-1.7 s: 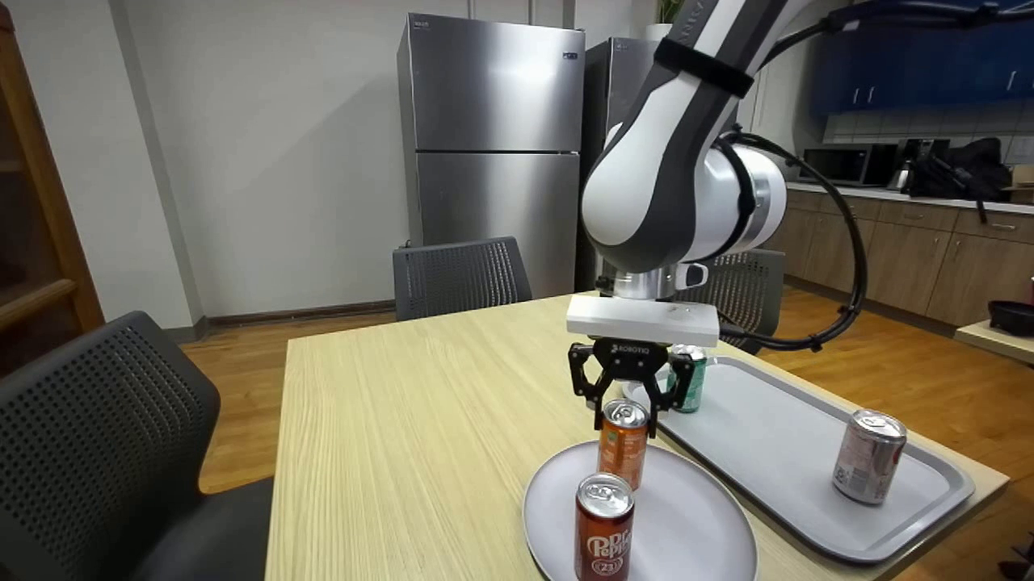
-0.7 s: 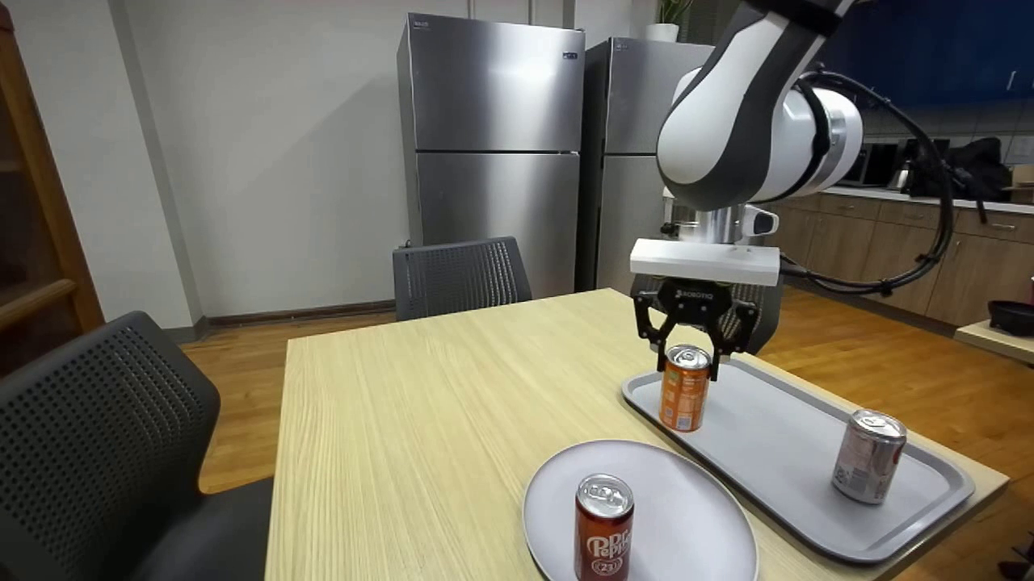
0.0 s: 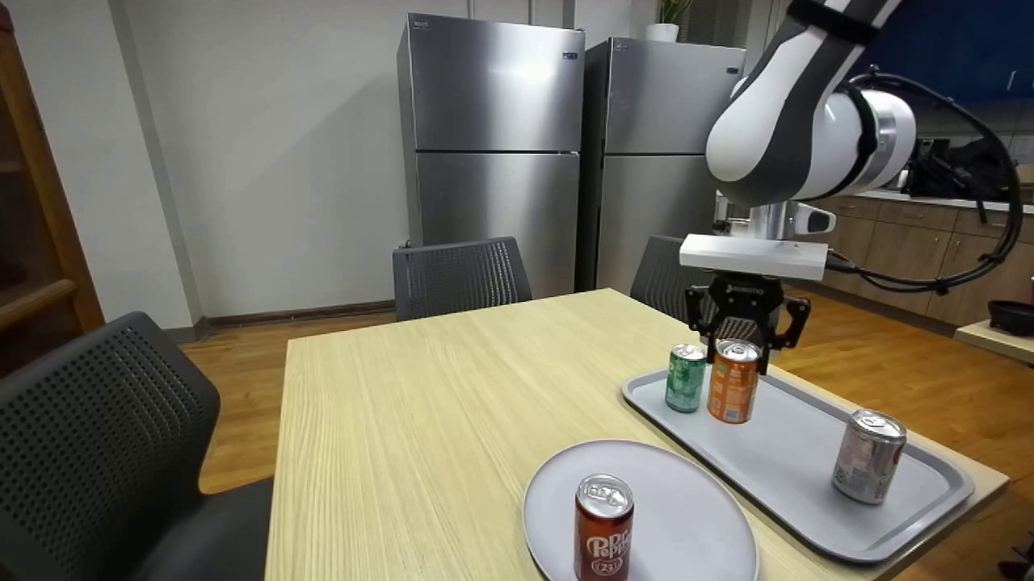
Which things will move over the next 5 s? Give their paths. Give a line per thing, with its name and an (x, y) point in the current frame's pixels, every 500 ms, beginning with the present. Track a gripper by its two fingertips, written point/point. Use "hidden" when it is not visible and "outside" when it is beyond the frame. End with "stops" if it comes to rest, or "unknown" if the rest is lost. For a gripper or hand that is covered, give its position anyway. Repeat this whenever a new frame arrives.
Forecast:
orange soda can: (734, 382) (755, 374) (773, 367) (768, 372) (762, 377) (759, 383) stops
gripper: (761, 371)/(713, 362) (794, 365)/(746, 355) (803, 357)/(758, 346) (798, 361)/(756, 350) (787, 369)/(748, 357) (786, 373)/(747, 361) (796, 368)/(739, 351) (792, 340)/(735, 323) (792, 328)/(731, 314) (780, 330)/(718, 324) (749, 336)/(686, 334)

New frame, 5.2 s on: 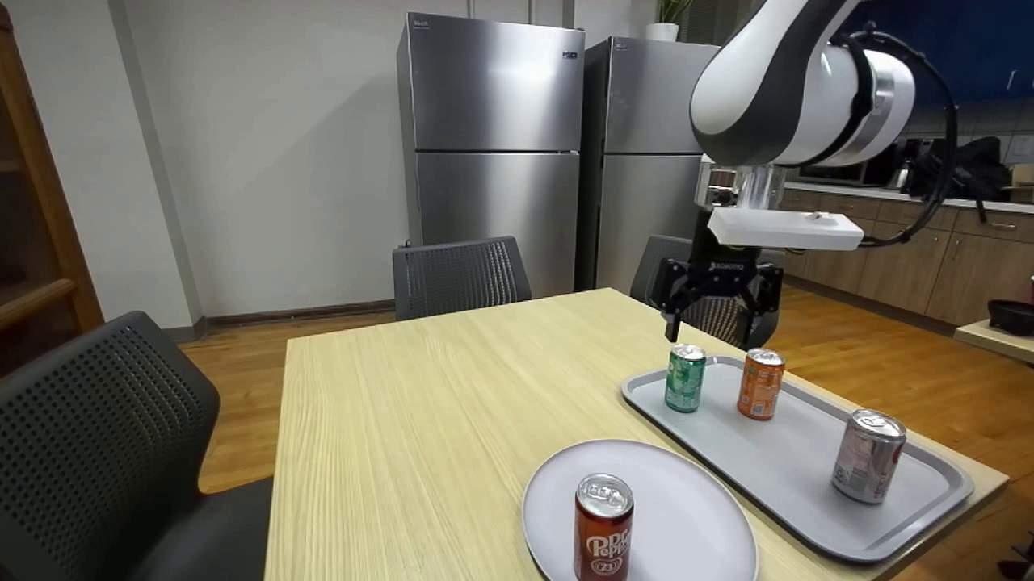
gripper: (737, 340)/(675, 341) (706, 352)/(646, 358) (679, 367)/(620, 380) (665, 391)/(604, 411) (658, 424)/(595, 449) (654, 452)/(588, 484) (642, 465)/(575, 497) (634, 474)/(569, 507) stops

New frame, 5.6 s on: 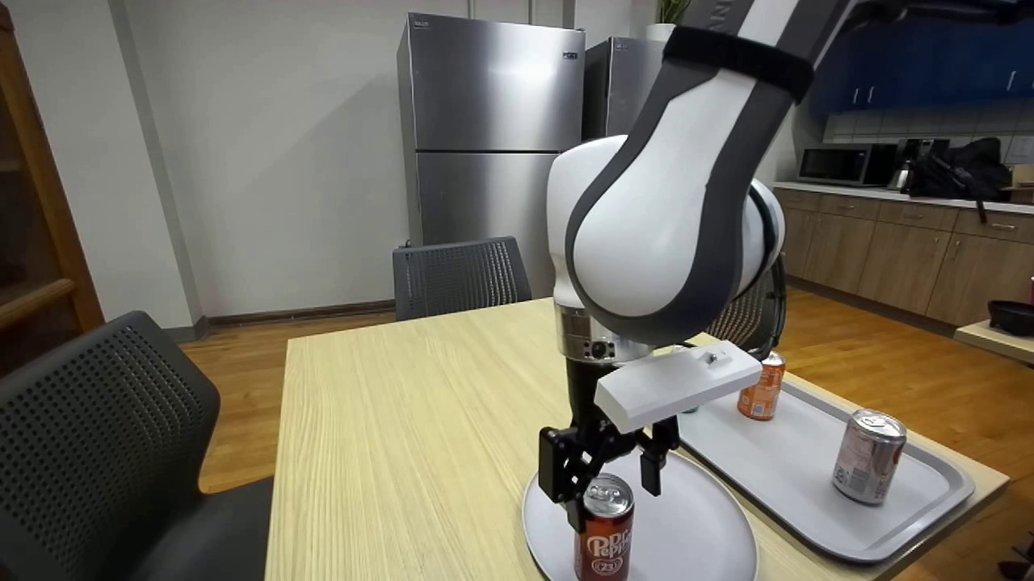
dark red Dr Pepper can: (603, 533) (603, 533) (603, 533) (601, 533) (601, 528) (614, 495) (648, 449) (696, 425) (738, 412) (761, 398) (756, 407)
gripper: (646, 489)/(581, 526) (648, 497)/(583, 535) (643, 502)/(578, 541) (631, 515)/(584, 543) (626, 517)/(583, 543) (635, 479)/(593, 500) (671, 437)/(629, 451) (721, 417)/(679, 427) (764, 404)/(725, 412) (786, 390)/(751, 397) (785, 404)/(752, 411)

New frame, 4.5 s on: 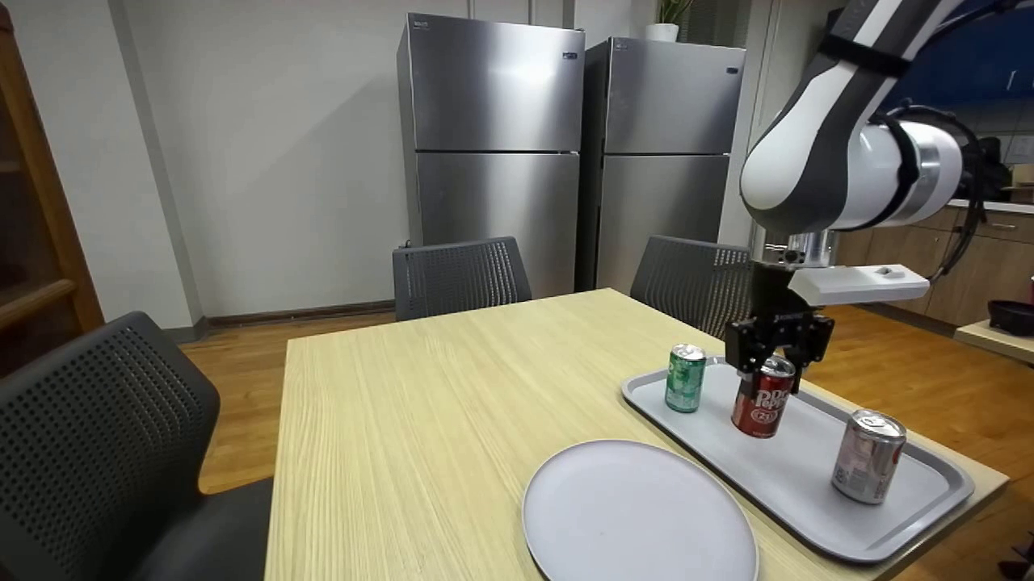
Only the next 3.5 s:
dark red Dr Pepper can: (763, 397) (755, 408) (748, 419) (743, 423) stops
gripper: (787, 390)/(752, 397) (784, 406)/(752, 412) (771, 416)/(740, 423) (768, 410)/(730, 419) (756, 368)/(715, 379) (769, 341)/(728, 354) (794, 340)/(749, 351) (815, 346)/(768, 358)

